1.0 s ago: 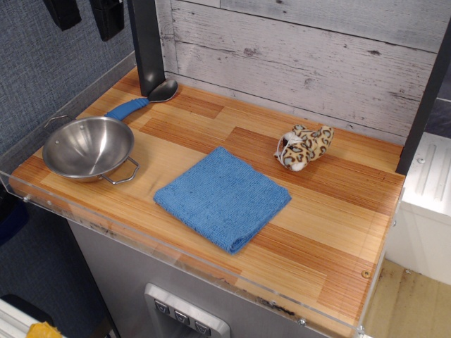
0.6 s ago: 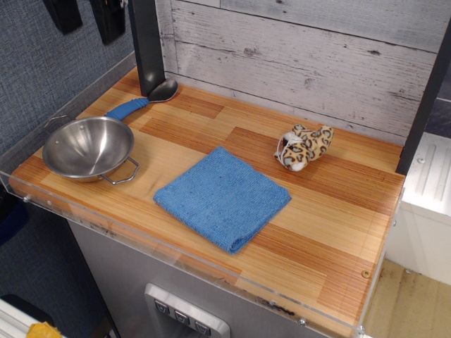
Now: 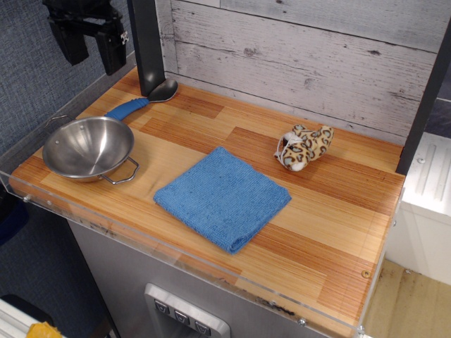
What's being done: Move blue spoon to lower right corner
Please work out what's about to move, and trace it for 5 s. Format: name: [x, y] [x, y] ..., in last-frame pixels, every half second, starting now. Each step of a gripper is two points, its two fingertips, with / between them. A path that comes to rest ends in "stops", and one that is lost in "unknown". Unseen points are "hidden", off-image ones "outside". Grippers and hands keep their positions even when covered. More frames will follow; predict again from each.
blue-handled spoon: [141, 102] [141, 102] [141, 102] [141, 102] [141, 102] [139, 81] [137, 61] [158, 32] [206, 42] [240, 92] [274, 142]
black robot gripper: [79, 61]/[116, 70] [95, 81]/[129, 95] [109, 100]/[141, 113] [114, 107]/[134, 116] [115, 108]/[133, 117] [115, 84]/[134, 92] [116, 60]/[135, 68] [137, 27]/[156, 36] [184, 38]/[202, 49] [216, 88]/[234, 101] [247, 137]/[264, 151]

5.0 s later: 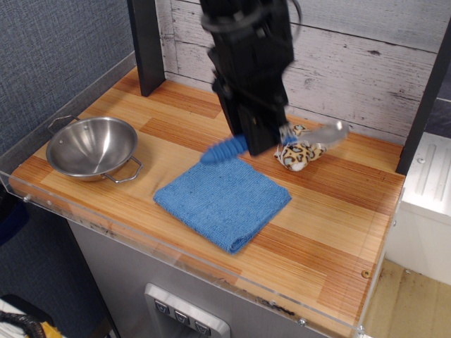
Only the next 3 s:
blue-handled spoon: [274, 142] [284, 202] [287, 251] [296, 257] [293, 254] stops
black robot gripper: [247, 137]/[264, 151] [258, 193]/[273, 210] [263, 242]/[273, 258] [269, 252]/[280, 273] [259, 234]/[279, 273] [243, 209]/[266, 250] [216, 134]/[243, 173]

